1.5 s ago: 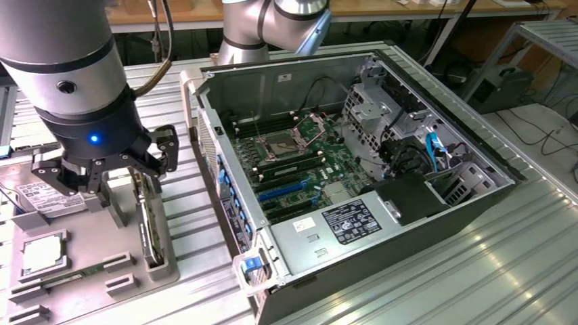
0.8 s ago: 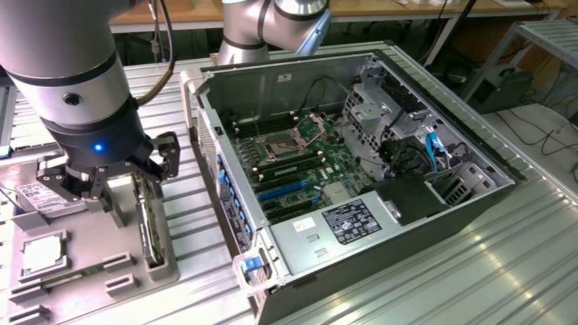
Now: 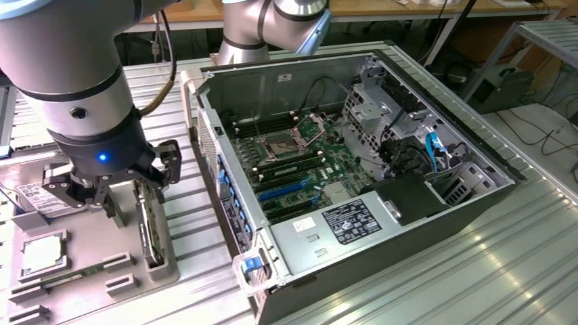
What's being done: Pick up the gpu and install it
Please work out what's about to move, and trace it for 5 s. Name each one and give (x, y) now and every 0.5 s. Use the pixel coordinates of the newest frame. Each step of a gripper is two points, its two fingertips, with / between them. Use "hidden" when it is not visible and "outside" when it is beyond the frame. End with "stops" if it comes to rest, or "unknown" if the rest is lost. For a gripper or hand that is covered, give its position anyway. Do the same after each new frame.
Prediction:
gripper: (160, 199)/(115, 211) (161, 202)/(117, 214) (161, 204)/(118, 216) (162, 206)/(119, 218) (162, 208)/(120, 220) (163, 209)/(121, 221) (164, 212)/(123, 224) (165, 214)/(124, 226) (165, 216)/(125, 228) stops

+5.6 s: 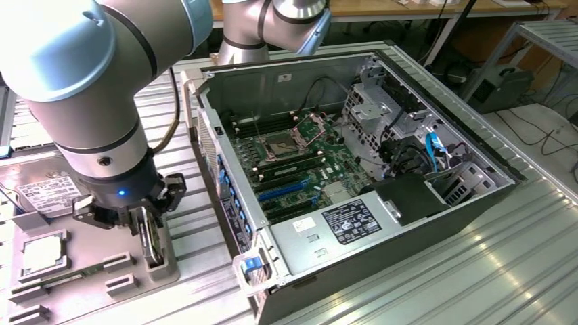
graphics card: (147, 220) (145, 219) (142, 215) (137, 206) (132, 198) (128, 190) (126, 184) (123, 180) (121, 175) (120, 170) (118, 166)
gripper: (158, 223)/(137, 229) (155, 224)/(142, 228) (150, 212)/(136, 216) (144, 196)/(129, 200) (142, 191)/(126, 195) (140, 186)/(124, 190) (138, 181)/(122, 185) (136, 177)/(120, 181) (134, 172)/(117, 176) (133, 167)/(115, 171) (131, 163)/(113, 167)

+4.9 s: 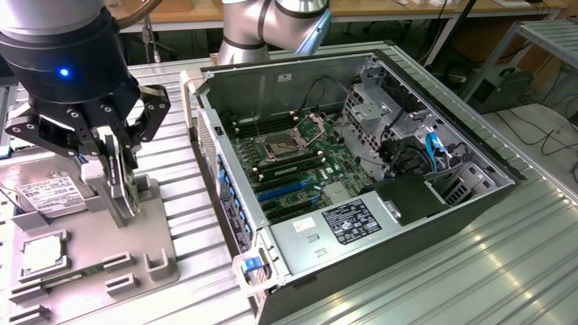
graphics card: (118, 167) (116, 161) (114, 155) (111, 147) (108, 140) (105, 134) (103, 128) (101, 123) (100, 120) (100, 118) (102, 115)
gripper: (131, 164)/(114, 168) (130, 160)/(112, 164) (128, 154)/(109, 158) (124, 146)/(106, 150) (122, 140)/(102, 144) (120, 136)/(100, 139) (118, 130)/(98, 134) (115, 123)/(95, 127) (113, 118)/(92, 121) stops

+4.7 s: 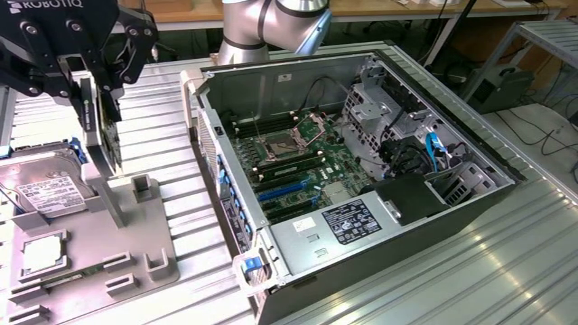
graphics card: (99, 116) (105, 115) (110, 113) (115, 112) (122, 110) (129, 108) (138, 106) (148, 105) (158, 103) (165, 102) (173, 101)
gripper: (114, 117)/(93, 121) (118, 117)/(97, 120) (125, 115)/(104, 119) (132, 114)/(112, 118) (139, 113)/(119, 117) (146, 112)/(126, 115) (153, 111)/(133, 114) (161, 110)/(141, 113) (170, 108)/(151, 112) (176, 107)/(158, 110) (184, 106)/(166, 109)

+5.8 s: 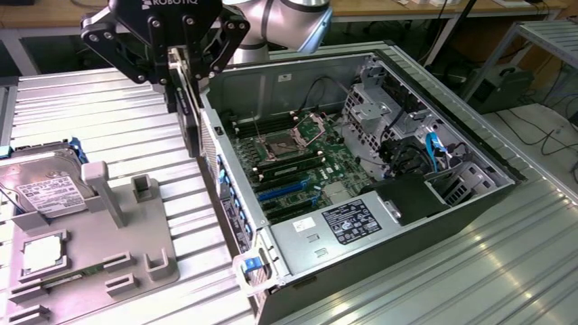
graphics card: (185, 99) (192, 98) (199, 97) (206, 96) (213, 95) (220, 94) (227, 94) (234, 93) (242, 92) (249, 90) (257, 89)
gripper: (194, 104)/(176, 107) (201, 103)/(183, 106) (207, 102)/(190, 105) (213, 101)/(196, 104) (220, 100)/(203, 103) (225, 99)/(209, 102) (231, 98)/(215, 101) (237, 97)/(221, 100) (243, 96)/(228, 99) (251, 95)/(235, 98) (258, 94)/(243, 97)

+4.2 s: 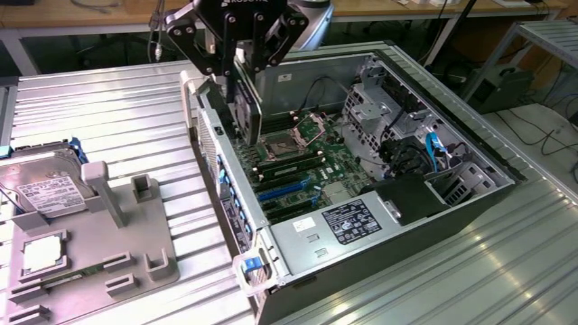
graphics card: (245, 91) (252, 90) (259, 89) (265, 88) (270, 88) (274, 87) (279, 86) (284, 86) (290, 85) (297, 85) (303, 84)
gripper: (246, 96)/(230, 99) (254, 95)/(239, 97) (261, 94)/(246, 96) (265, 93)/(250, 95) (269, 92)/(255, 95) (274, 91)/(260, 94) (279, 91)/(265, 93) (285, 89)/(271, 92) (291, 89)/(277, 91) (298, 87)/(284, 90) (304, 86)/(291, 89)

